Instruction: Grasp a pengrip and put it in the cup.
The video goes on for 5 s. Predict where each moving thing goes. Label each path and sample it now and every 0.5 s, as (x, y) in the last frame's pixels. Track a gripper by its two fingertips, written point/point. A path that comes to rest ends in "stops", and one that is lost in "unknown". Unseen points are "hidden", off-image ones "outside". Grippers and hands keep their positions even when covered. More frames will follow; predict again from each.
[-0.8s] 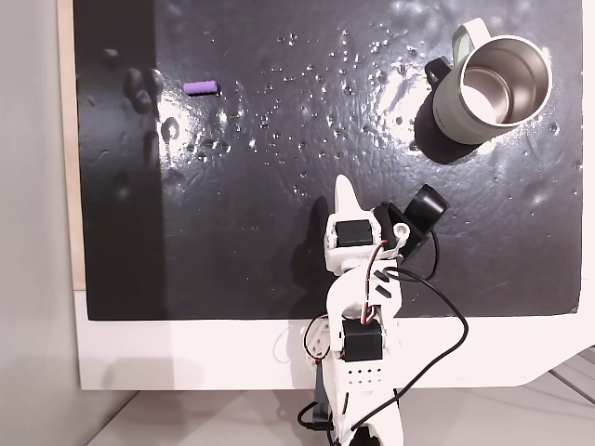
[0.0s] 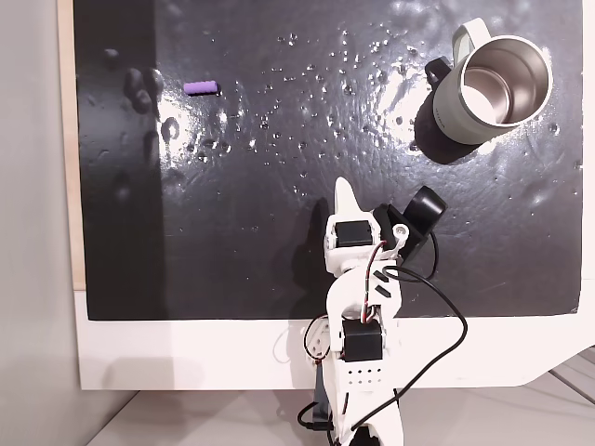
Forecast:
purple pen grip: (201, 88) (201, 88) (201, 88) (201, 88) hidden hidden hidden hidden hidden hidden (414, 86)
gripper: (348, 184)/(348, 184) (328, 188)/(328, 188) (288, 131)/(291, 82) (248, 100)/(251, 47) (212, 94)/(211, 46) (196, 90)/(196, 50) (199, 101)/(200, 75) (203, 100)/(203, 97) (198, 68)/(198, 66) (230, 63)/(230, 61) (386, 83)/(387, 81)

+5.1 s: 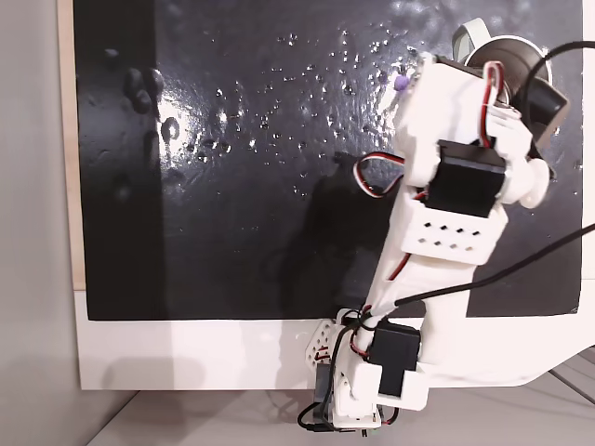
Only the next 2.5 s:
purple pen grip: (414, 86) (517, 97) (550, 76) (489, 110) (481, 113) (476, 114)
gripper: (414, 88)/(414, 86) (519, 99)/(520, 97) (555, 77)/(557, 76) (543, 81)/outside (534, 80)/outside unknown

